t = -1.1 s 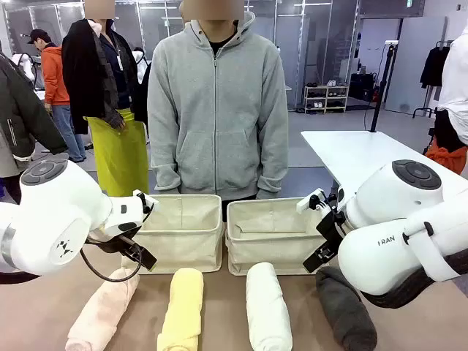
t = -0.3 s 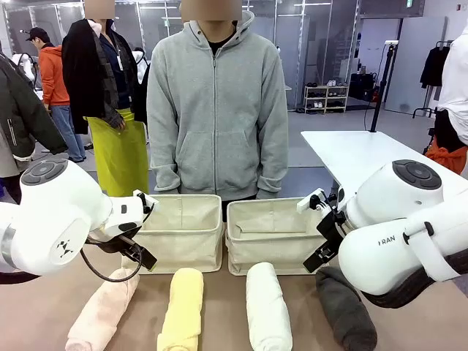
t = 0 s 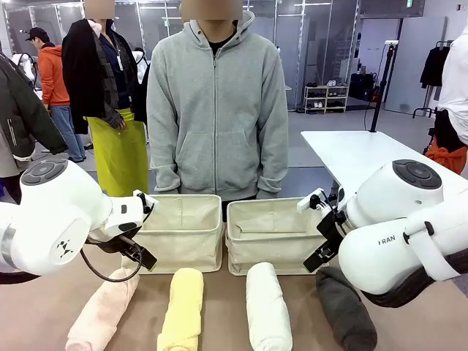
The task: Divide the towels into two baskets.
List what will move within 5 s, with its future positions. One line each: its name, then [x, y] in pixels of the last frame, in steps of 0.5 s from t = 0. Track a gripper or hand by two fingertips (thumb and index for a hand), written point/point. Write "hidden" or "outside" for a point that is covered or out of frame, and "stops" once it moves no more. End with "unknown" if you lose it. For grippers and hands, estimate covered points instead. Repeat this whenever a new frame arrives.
human hand on the left: outside outside outside outside outside outside [184, 197]/[177, 208] [186, 180]/[179, 193] [185, 184]/[177, 198] [179, 183]/[172, 199] [174, 183]/[168, 199]
robot's left gripper: [152, 267]/[129, 251] [151, 249]/[126, 240] [130, 203]/[115, 219] [60, 188]/[62, 214] outside outside outside outside outside outside [46, 230]/[23, 245]
robot's right gripper: [331, 250]/[308, 267] [332, 233]/[308, 245] [341, 219]/[324, 209] [415, 210]/[415, 182] outside outside stops

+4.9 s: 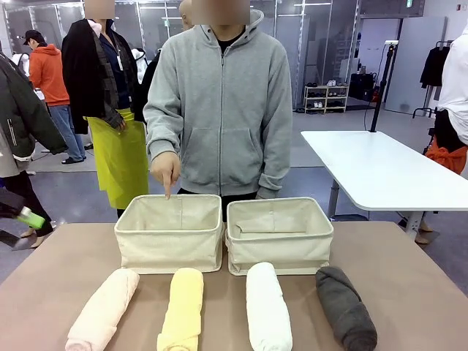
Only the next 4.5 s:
rolled pale pink towel: [103, 311] [103, 311] [103, 311] [103, 311] [103, 311] [99, 311] [99, 312] [99, 312] [98, 311] [85, 285]
robot's left gripper: [36, 223]/[15, 240] [72, 243]/[41, 255] [81, 254]/[49, 263] [94, 260]/[60, 268] [114, 287]/[80, 293] [122, 304]/[91, 303] [123, 318]/[93, 317] [119, 323]/[101, 322] [117, 320]/[104, 320] [107, 292]/[94, 292]

